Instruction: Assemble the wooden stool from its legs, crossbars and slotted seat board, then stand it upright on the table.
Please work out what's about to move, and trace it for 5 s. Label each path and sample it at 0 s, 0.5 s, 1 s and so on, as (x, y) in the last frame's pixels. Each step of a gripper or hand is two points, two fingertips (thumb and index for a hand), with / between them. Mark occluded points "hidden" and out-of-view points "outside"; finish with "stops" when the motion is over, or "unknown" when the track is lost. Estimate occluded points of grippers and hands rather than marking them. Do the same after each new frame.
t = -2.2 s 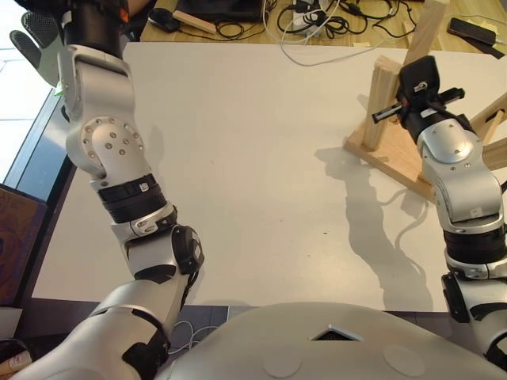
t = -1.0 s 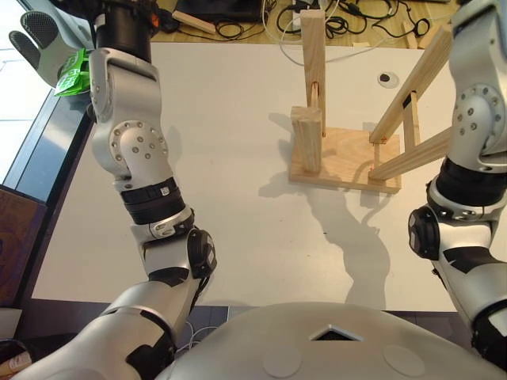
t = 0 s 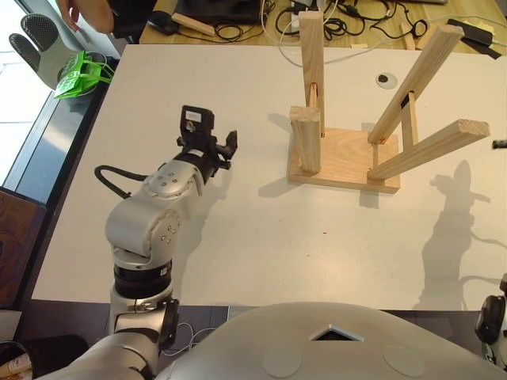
left gripper: (234, 131)/(237, 131) (269, 166)/(272, 168) (277, 173)/(280, 175) (285, 171)/(288, 173) (287, 171)/(289, 174) (289, 173)/(291, 175) (289, 171)/(292, 173) (293, 170)/(295, 173) (292, 167)/(294, 170) (287, 166)/(289, 168) (281, 164)/(284, 166)
right gripper: outside (421, 190)/(423, 187) (408, 191)/(410, 188) (401, 196)/(402, 193) (399, 190)/(401, 187) (407, 180)/(407, 177) (398, 187)/(398, 184) (397, 188)/(398, 185) (399, 182)/(400, 178) (396, 183)/(397, 180) (394, 184)/(394, 181)
human hand on the left: (76, 21)/(77, 31) (96, 23)/(98, 33) (98, 22)/(104, 33) (98, 22)/(103, 33) (98, 21)/(104, 32) (98, 20)/(102, 31) (96, 17)/(99, 28) (96, 16)/(98, 25) stops

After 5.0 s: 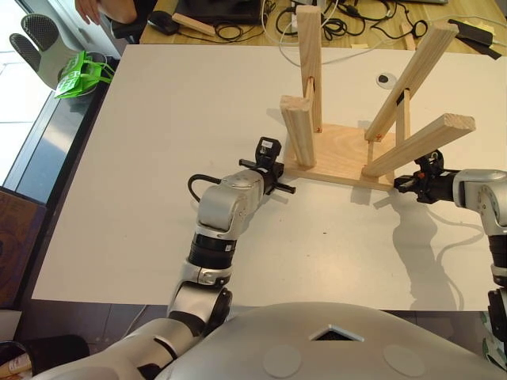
wooden stool: (356, 121) (359, 126) (356, 120) (351, 105) (346, 102) (341, 105) (339, 111) (343, 114) (348, 116) stops
left gripper: (281, 164)/(284, 166) (283, 169)/(285, 171) (280, 169)/(282, 171) (274, 149)/(276, 151) (270, 136)/(272, 139) (267, 129)/(269, 132) (266, 125)/(268, 128) (254, 135)/(257, 137) (242, 152)/(245, 154) (246, 153)/(249, 155) (256, 150)/(259, 151)
right gripper: (394, 184)/(394, 181) (395, 188)/(396, 184) (398, 188)/(398, 184) (401, 172)/(403, 169) (403, 160)/(405, 157) (404, 153)/(405, 151) (404, 153)/(406, 151) (406, 167)/(408, 164) (421, 184)/(423, 181) (429, 184)/(431, 180) (426, 175)/(428, 172)

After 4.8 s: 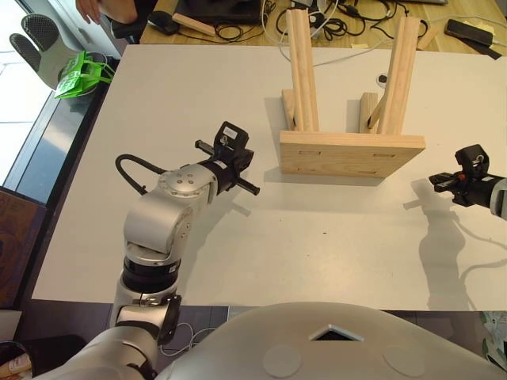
wooden stool: (348, 116) (348, 116) (348, 116) (348, 116) (349, 116) (355, 115) (357, 114) (351, 114) (343, 112) (338, 105) (339, 90)
left gripper: (251, 150)/(254, 152) (264, 149)/(267, 150) (273, 162)/(276, 164) (277, 165)/(279, 167) (279, 166)/(282, 169) (286, 167)/(288, 169) (288, 166)/(291, 169) (283, 166)/(286, 168) (271, 159)/(274, 162) (262, 149)/(264, 152) (256, 133)/(257, 136)
right gripper: (429, 180)/(430, 177) (423, 168)/(425, 165) (420, 172)/(421, 169) (413, 173)/(414, 169) (401, 177)/(402, 174) (396, 176)/(396, 174) (398, 174)/(399, 171) (393, 174)/(394, 171) (389, 177)/(391, 174) (390, 172)/(391, 169) (394, 162)/(395, 158)
human hand on the left: (97, 15)/(98, 24) (97, 15)/(99, 24) (108, 14)/(105, 24) (122, 40)/(100, 46) outside outside outside outside outside outside outside

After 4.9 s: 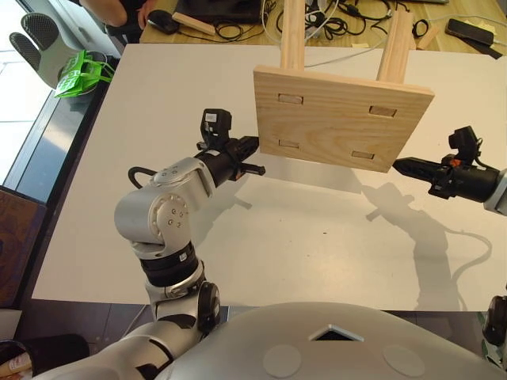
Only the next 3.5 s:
wooden stool: (340, 94) (337, 75) (332, 62) (327, 55) (316, 67) (305, 79) stops
left gripper: (257, 137)/(259, 140) (250, 115)/(251, 119) (240, 84)/(243, 88) (235, 57)/(238, 61) (245, 49)/(249, 53) (255, 41)/(259, 44) (224, 61)/(228, 63) (206, 73)/(209, 74)
right gripper: (393, 165)/(394, 162) (398, 146)/(399, 143) (406, 123)/(407, 119) (409, 103)/(411, 98) (397, 97)/(399, 92) (384, 91)/(387, 87) (411, 100)/(414, 98) (427, 106)/(430, 104)
human hand on the right: (139, 19)/(143, 28) (143, 13)/(146, 21) (143, 12)/(148, 16) stops

